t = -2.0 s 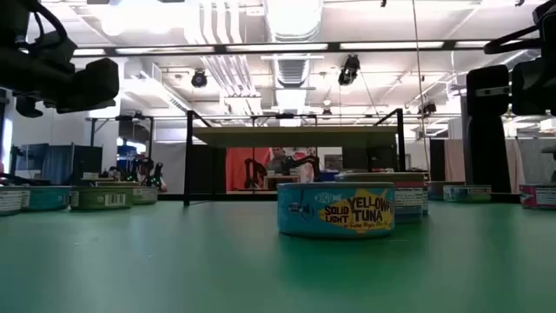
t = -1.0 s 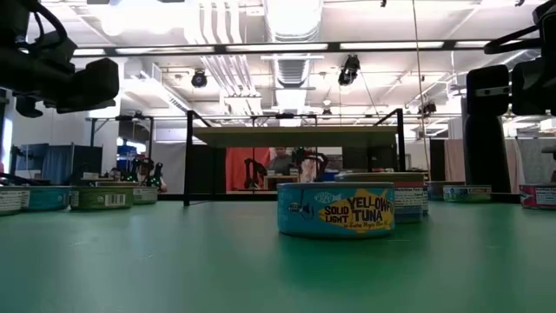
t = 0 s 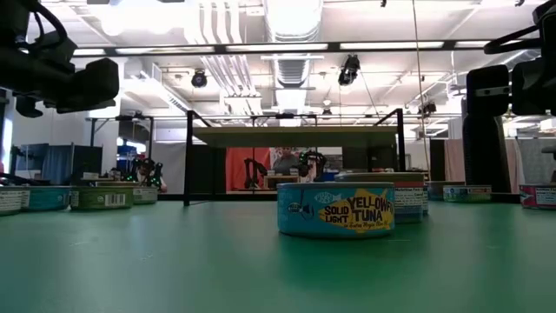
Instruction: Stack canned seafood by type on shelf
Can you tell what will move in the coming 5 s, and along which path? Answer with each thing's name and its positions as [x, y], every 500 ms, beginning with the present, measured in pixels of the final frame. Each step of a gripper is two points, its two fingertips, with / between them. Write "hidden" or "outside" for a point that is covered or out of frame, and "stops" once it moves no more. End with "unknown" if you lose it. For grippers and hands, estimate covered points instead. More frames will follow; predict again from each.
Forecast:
robot's left gripper: [109, 103]/[116, 102] [109, 103]/[116, 102] [109, 103]/[116, 102] [109, 103]/[116, 102] [134, 104]/[138, 100] [155, 58]/[149, 50] [177, 66]/[166, 54] [245, 85]/[232, 67] [275, 104]/[271, 90] [193, 122]/[176, 110] [173, 131]/[154, 108]
robot's right gripper: [543, 132]/[532, 132] [543, 132]/[532, 132] [543, 132]/[532, 132] [539, 130]/[528, 130] outside/[514, 1] outside [416, 44]/[412, 50] [338, 76]/[336, 84] [345, 167]/[344, 168] [334, 153]/[331, 154] [373, 125]/[358, 140]

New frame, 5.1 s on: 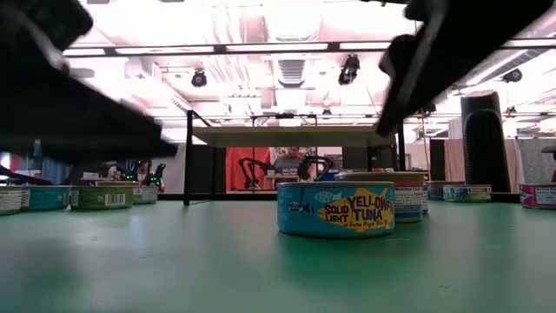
teal yellowfin tuna can: [336, 210] [336, 210] [332, 208] [335, 205] [351, 204] [350, 199] [354, 193] [365, 200] [369, 205] [327, 157] [258, 75]
robot's left gripper: [172, 154]/[155, 137] [235, 223]/[237, 236] [279, 205]/[294, 223] [299, 202]/[327, 211] [310, 223]/[341, 231] [319, 213]/[356, 224] [323, 205]/[363, 204] [329, 202]/[371, 190] [349, 201]/[408, 205] [312, 176]/[347, 172] [248, 90]/[253, 76]
robot's right gripper: [397, 143]/[373, 156] [485, 270]/[427, 239] [392, 247]/[362, 221] [367, 242]/[345, 219] [370, 243]/[346, 220] [359, 237]/[339, 216] [354, 235]/[336, 216] [366, 255]/[347, 231] [377, 265]/[354, 236] [377, 231]/[359, 212] [335, 114]/[331, 112]

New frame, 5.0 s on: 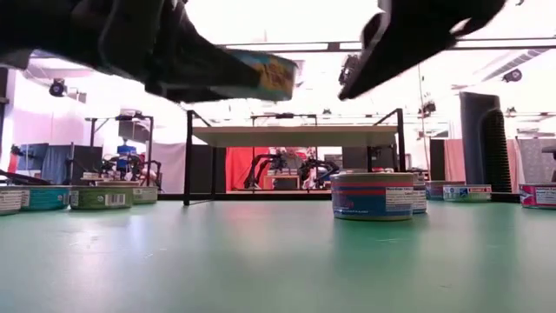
teal yellowfin tuna can: [258, 75] [254, 73] [251, 72] [262, 87] [277, 107] [287, 119] [288, 120] [291, 120] [302, 122] [322, 125] [345, 129]
robot's left gripper: [248, 90]/[253, 76] [227, 79]/[229, 80] [248, 79]/[247, 72] [269, 106]/[263, 99] [284, 116]/[281, 110] [289, 135]/[286, 127] [287, 136]/[285, 127] [284, 133]/[282, 124] [276, 124]/[273, 116] [257, 98]/[244, 87] [228, 66]/[199, 51]
robot's right gripper: [335, 114]/[331, 112] [265, 124]/[261, 116] [284, 63]/[282, 71] [263, 50]/[270, 51] [273, 86]/[273, 86] [265, 111]/[266, 111] [274, 128]/[275, 128] [277, 131]/[277, 131] [290, 140]/[290, 140] [313, 147]/[314, 147] [335, 153]/[336, 152]

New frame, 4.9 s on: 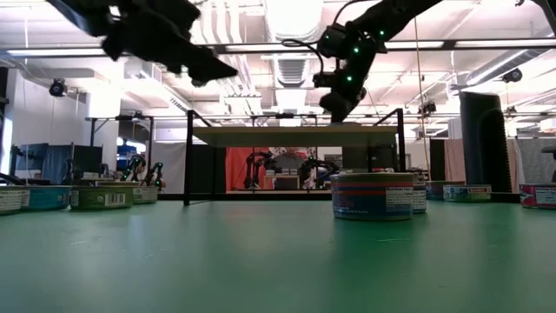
teal yellowfin tuna can: [344, 129] [350, 129] [356, 128] stops
robot's left gripper: [235, 72]/[210, 58] [217, 67]/[191, 55] [215, 37]/[172, 11] [195, 45]/[138, 11] [195, 19]/outside [190, 20]/outside [196, 24]/[144, 3] [205, 68]/[167, 62] [155, 144]/[137, 142] [88, 162]/[88, 167] [84, 150]/[84, 150]
robot's right gripper: [334, 152]/[334, 152] [337, 139]/[338, 139] [331, 87]/[332, 87] [329, 31]/[329, 32] outside outside outside [406, 52]/[407, 52] [362, 78]/[362, 78] [395, 135]/[394, 134] [414, 117]/[413, 116]

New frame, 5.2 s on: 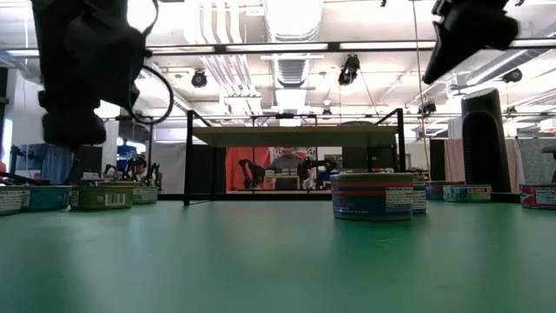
teal yellowfin tuna can: [40, 198] [40, 198] [42, 198] [76, 199] [148, 201] [163, 201] [199, 202] [248, 203] [261, 203] [279, 204] [281, 204]
green seafood can: [102, 198] [102, 198] [104, 198] [125, 198] hidden hidden hidden [152, 197] stops
robot's left gripper: [71, 150]/[71, 150] [16, 148]/[16, 148] [24, 176]/[24, 176] [71, 191]/[71, 191] [120, 142]/[120, 142] [96, 189]/[96, 189] [157, 209]/[157, 209] [215, 160]/[215, 160] [218, 196]/[218, 196] [184, 198]/[184, 198] [180, 201]/[180, 201]
robot's right gripper: [424, 97]/[424, 96] [423, 109]/[423, 109] [426, 113]/[426, 113] [428, 117]/[428, 117] [418, 123]/[418, 123] [405, 125]/[405, 124] [404, 124]/[404, 124] [404, 126]/[404, 126] [403, 129]/[403, 128] [418, 124]/[412, 127] [518, 232]/[482, 230]

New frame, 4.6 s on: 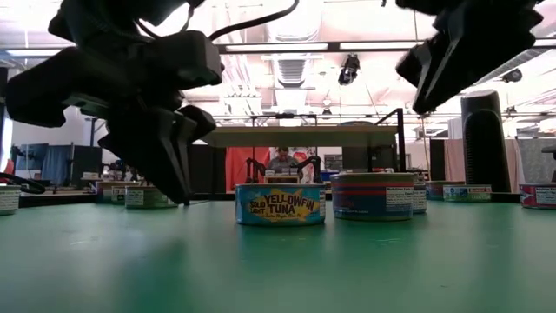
teal yellowfin tuna can: [281, 204] [281, 204] [281, 204] [281, 204] [279, 205] [271, 205] [270, 205] [268, 205] [256, 205] [275, 165] [310, 100]
navy can with red stripes: [372, 197] [372, 197] [361, 196] [335, 196] [328, 195] [301, 195] stops
robot's left gripper: [180, 200]/[180, 200] [180, 200]/[180, 200] [187, 201]/[187, 201] [165, 222]/[165, 222] [206, 197]/[206, 197] [230, 231]/[230, 231] [239, 221]/[239, 221] [237, 222]/[237, 222] [239, 218]/[239, 218] [241, 195]/[242, 195] [208, 128]/[209, 129]
robot's right gripper: [424, 127]/[414, 131] [505, 255]/[471, 245] [370, 234]/[377, 216] [404, 232]/[393, 215] [338, 232]/[334, 220] [265, 244]/[280, 227] [262, 237]/[278, 224] [264, 236]/[277, 219] [237, 226]/[254, 214] [227, 216]/[240, 203] [314, 118]/[308, 122]

